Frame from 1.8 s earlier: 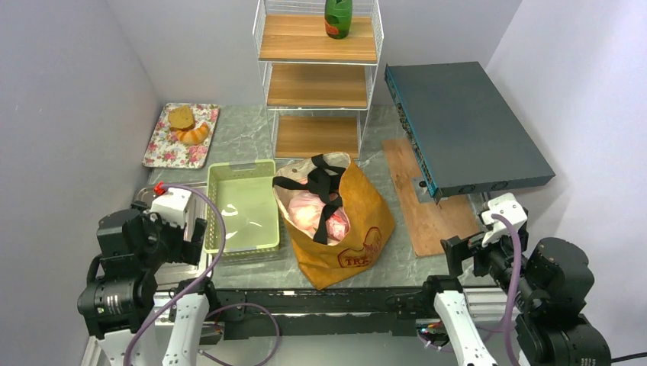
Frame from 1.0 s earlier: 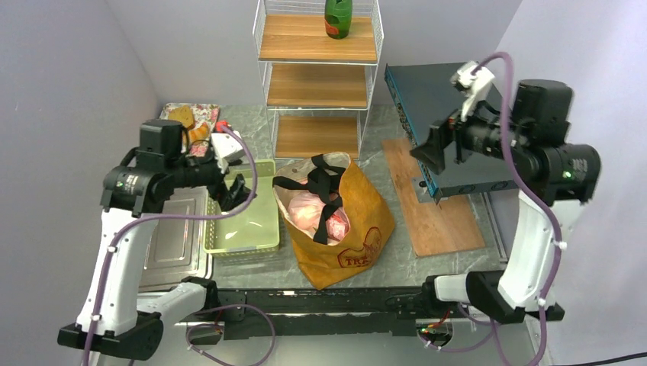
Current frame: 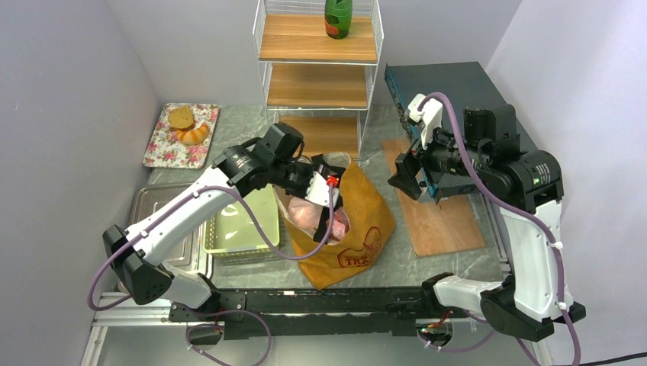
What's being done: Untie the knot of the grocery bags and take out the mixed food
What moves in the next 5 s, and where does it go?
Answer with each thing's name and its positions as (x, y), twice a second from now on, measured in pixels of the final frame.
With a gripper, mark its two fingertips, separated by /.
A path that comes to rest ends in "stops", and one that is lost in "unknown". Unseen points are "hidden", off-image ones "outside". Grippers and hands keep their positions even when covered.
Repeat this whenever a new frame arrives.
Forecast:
robot's left gripper: (325, 182)/(322, 193) (326, 179)/(326, 179) (297, 158)/(302, 174) (309, 174)/(317, 187) (322, 189)/(322, 189) (322, 177)/(322, 177) (278, 163)/(292, 175) (273, 166)/(288, 181) (290, 176)/(301, 190) (319, 182)/(326, 200) (321, 181)/(321, 181)
robot's right gripper: (389, 180)/(410, 151) (380, 185)/(400, 157) (346, 188)/(361, 159) (355, 182)/(373, 153) (357, 182)/(377, 153) (363, 177)/(383, 149) (317, 189)/(331, 163) (319, 202)/(332, 180) (333, 193)/(333, 193) (346, 194)/(346, 194) (358, 193)/(360, 188)

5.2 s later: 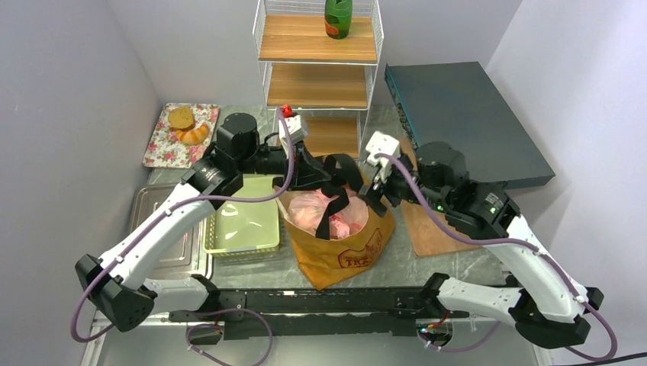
robot's left gripper: (331, 177)/(331, 177) (400, 204)/(400, 204) (389, 249)/(389, 249) (398, 275)/(398, 275) (401, 252)/(379, 286) (332, 187)/(329, 221) (315, 192)/(317, 221) (307, 187)/(312, 215) (307, 185)/(313, 213) (309, 183)/(314, 209) (328, 182)/(334, 207)
robot's right gripper: (358, 193)/(375, 164) (405, 154)/(438, 126) (432, 231)/(452, 193) (434, 196)/(464, 164) (418, 190)/(445, 157) (368, 201)/(375, 178) (347, 217)/(349, 199) (355, 226)/(356, 209) (359, 220)/(360, 212) (374, 213)/(374, 213) (387, 254)/(386, 233)

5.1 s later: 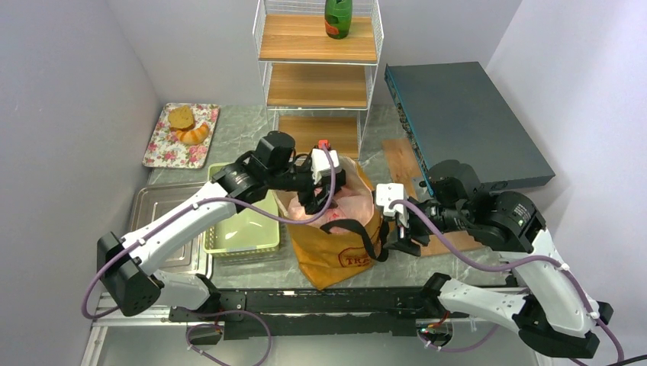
orange tote bag: (333, 221) (333, 221) (332, 221) (332, 221) (332, 221) (334, 221) (335, 221) (348, 216) (371, 207) stops
pink plastic bag: (333, 211) (333, 212) (331, 212) (331, 210) (331, 210) (333, 210) (333, 210) (346, 204) (366, 195) (364, 203) (365, 205)
robot's left gripper: (332, 180)/(337, 205) (330, 180)/(336, 201) (322, 180)/(322, 180) (266, 135)/(266, 135) (231, 149)/(252, 150) (280, 158)/(294, 185) (284, 203)/(281, 237) (302, 242)/(302, 242) (360, 227)/(351, 255) (336, 173)/(336, 205) (374, 178)/(375, 202)
robot's right gripper: (384, 246)/(385, 222) (370, 226)/(371, 199) (361, 225)/(361, 215) (369, 230)/(369, 220) (366, 221)/(368, 206) (340, 177)/(353, 155) (354, 190)/(369, 171) (371, 178)/(371, 178) (363, 150)/(375, 137) (408, 86)/(437, 66) (410, 93)/(435, 80)

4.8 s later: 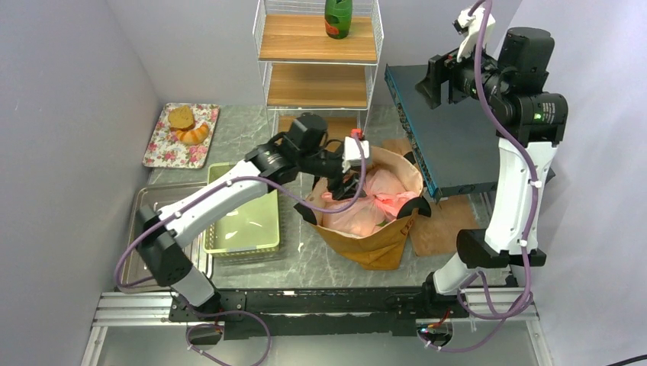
orange tote bag: (367, 207) (367, 207) (365, 209) (362, 213) (354, 222) (349, 204) (347, 197) (350, 189) (362, 190) (374, 196) (371, 198)
pink plastic bag: (365, 204) (365, 205) (361, 205) (356, 201) (353, 198) (343, 175) (266, 60) (262, 152) (288, 200) (329, 208) (319, 214)
robot's left gripper: (366, 173)/(367, 196) (374, 189)/(377, 208) (372, 199)/(372, 199) (367, 192)/(367, 192) (362, 174)/(362, 174) (355, 132)/(355, 132) (236, 35)/(236, 35) (236, 128)/(236, 128) (307, 188)/(307, 188) (348, 185)/(348, 185) (326, 199)/(326, 199)
robot's right gripper: (416, 86)/(443, 71) (384, 129)/(404, 115) (382, 157)/(396, 145) (392, 158)/(392, 158) (394, 153)/(394, 153) (393, 151)/(393, 150) (396, 138)/(396, 138) (390, 123)/(390, 123) (379, 122)/(386, 115) (370, 119)/(385, 104) (344, 190)/(353, 176)

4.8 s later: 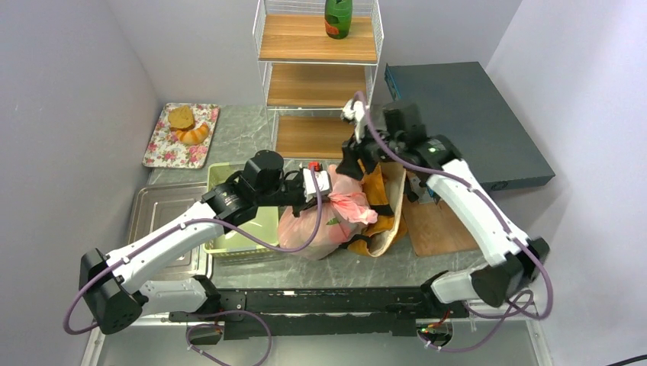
pink plastic bag: (323, 213) (310, 214) (303, 221) (305, 222) (305, 222) (306, 224) (307, 225) (307, 226) (307, 226) (310, 221) (313, 215)
robot's left gripper: (330, 199)/(330, 199) (306, 196)/(306, 196) (298, 201)/(301, 208) (282, 173)/(290, 199) (278, 208)/(283, 229) (289, 207)/(294, 224) (299, 216)/(299, 216) (302, 225)/(302, 225) (300, 225)/(300, 225) (296, 224)/(296, 224) (279, 242)/(279, 242)
robot's right gripper: (337, 169)/(345, 157) (366, 204)/(376, 188) (370, 208)/(380, 191) (345, 183)/(352, 161) (303, 194)/(304, 175) (305, 200)/(304, 196) (337, 181)/(337, 181) (312, 195)/(318, 171) (303, 206)/(303, 205) (333, 171)/(333, 171) (353, 167)/(353, 167)

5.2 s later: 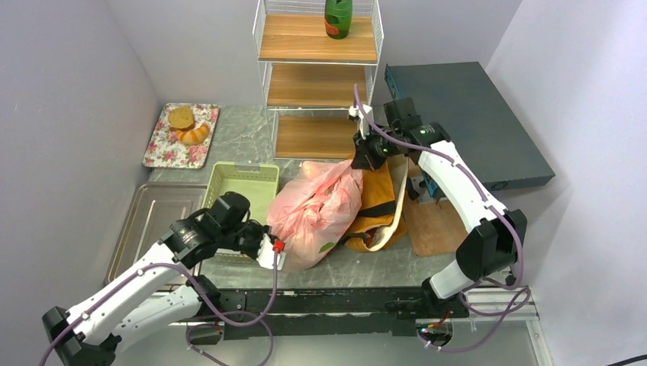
pink plastic bag: (313, 213) (311, 216) (310, 216) (307, 209) (308, 210) (309, 211) (308, 213) (312, 211) (318, 188) (320, 191) (318, 194)
robot's left gripper: (279, 241)/(279, 241) (298, 202)/(300, 227) (306, 230)/(306, 230) (284, 266)/(284, 266) (287, 233)/(278, 266) (290, 191)/(294, 213) (301, 220)/(300, 229) (303, 228)/(297, 245) (295, 232)/(291, 244) (292, 180)/(295, 196) (323, 201)/(321, 210)
robot's right gripper: (352, 167)/(352, 166) (321, 186)/(326, 166) (317, 184)/(320, 172) (327, 144)/(327, 144) (332, 163)/(341, 141) (327, 146)/(338, 121) (336, 190)/(331, 163) (327, 191)/(321, 178) (335, 121)/(335, 121) (336, 156)/(336, 156) (329, 154)/(329, 154)

